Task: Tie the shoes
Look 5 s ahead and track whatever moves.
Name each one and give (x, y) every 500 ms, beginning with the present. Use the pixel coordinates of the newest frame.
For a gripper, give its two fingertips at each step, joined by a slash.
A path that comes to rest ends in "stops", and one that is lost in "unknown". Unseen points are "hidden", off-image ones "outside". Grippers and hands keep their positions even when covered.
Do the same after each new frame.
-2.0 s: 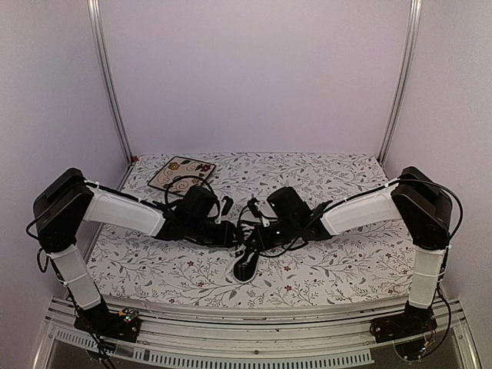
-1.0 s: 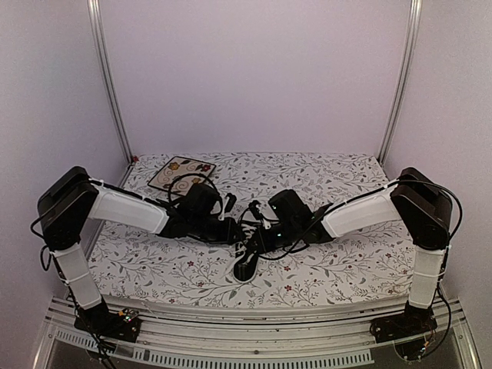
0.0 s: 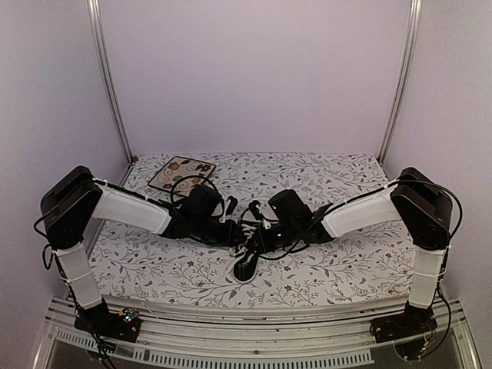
robot's left gripper: (241, 241)/(246, 241) (246, 237)/(246, 237) (246, 231)/(246, 231) (246, 232)/(246, 232) (246, 233)/(246, 233) (247, 233)/(247, 233) (244, 233)/(248, 233) (234, 229)/(239, 228) (236, 238)/(241, 238) (238, 235)/(243, 234) (233, 234)/(238, 233)

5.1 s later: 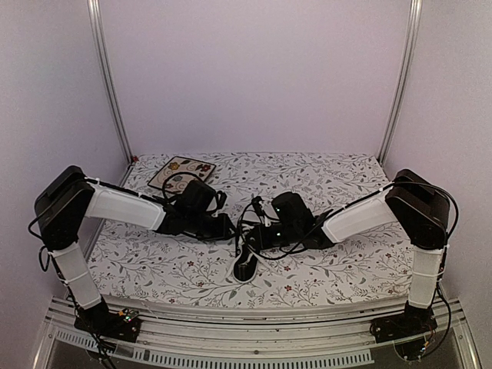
robot's left gripper: (231, 234)/(237, 233) (237, 227)/(243, 226) (241, 233)/(247, 232) (245, 234)/(247, 233) (240, 237)/(240, 237) (239, 235)/(243, 234) (236, 235)/(245, 233) (239, 229)/(251, 229) (238, 244)/(249, 245) (232, 242)/(246, 244) (233, 235)/(241, 235)
robot's right gripper: (245, 240)/(245, 240) (245, 241)/(245, 241) (245, 241)/(245, 241) (245, 241)/(245, 241) (246, 242)/(246, 242) (248, 241)/(248, 241) (252, 239)/(256, 239) (252, 241)/(259, 240) (248, 252)/(257, 250) (248, 250)/(258, 248) (251, 248)/(262, 247)

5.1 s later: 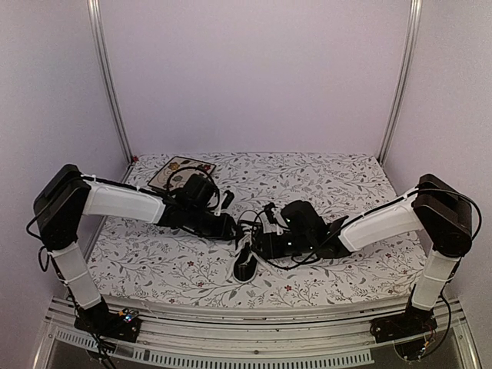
robot's left gripper: (233, 236)/(241, 236) (236, 239)/(244, 239) (238, 239)/(246, 238) (239, 240)/(248, 239) (242, 237)/(251, 237) (246, 239)/(249, 239) (244, 237)/(244, 237) (242, 234)/(242, 234) (241, 235)/(242, 235) (238, 233)/(239, 233) (238, 233)/(240, 232)
robot's right gripper: (251, 249)/(263, 247) (254, 250)/(264, 249) (251, 247)/(258, 246) (251, 249)/(255, 249) (252, 249)/(254, 248) (251, 248)/(253, 248) (253, 246)/(258, 246) (254, 245)/(266, 244) (243, 250)/(252, 249) (253, 239)/(253, 239) (255, 237)/(255, 237)

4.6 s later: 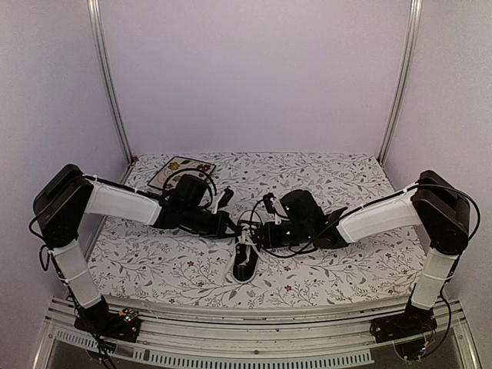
robot's left gripper: (239, 233)/(239, 233) (236, 234)/(240, 233) (235, 235)/(242, 233) (230, 233)/(238, 230) (237, 231)/(243, 228) (241, 234)/(244, 233) (242, 235)/(243, 235) (238, 238)/(238, 238) (227, 243)/(227, 243) (213, 240)/(213, 240) (210, 238)/(210, 238)
robot's right gripper: (256, 237)/(256, 237) (255, 238)/(255, 238) (254, 240)/(254, 240) (251, 244)/(251, 244) (251, 245)/(251, 245) (251, 244)/(251, 244) (256, 239)/(256, 239) (264, 233)/(264, 233) (269, 229)/(269, 229) (272, 231)/(272, 231) (272, 233)/(272, 233)

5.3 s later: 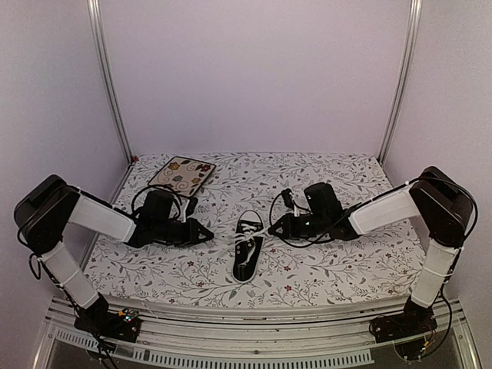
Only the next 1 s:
robot's left gripper: (210, 236)/(212, 235) (189, 201)/(206, 196) (82, 204)/(100, 189)
robot's right gripper: (271, 230)/(273, 230) (278, 200)/(295, 202) (378, 184)/(399, 195)

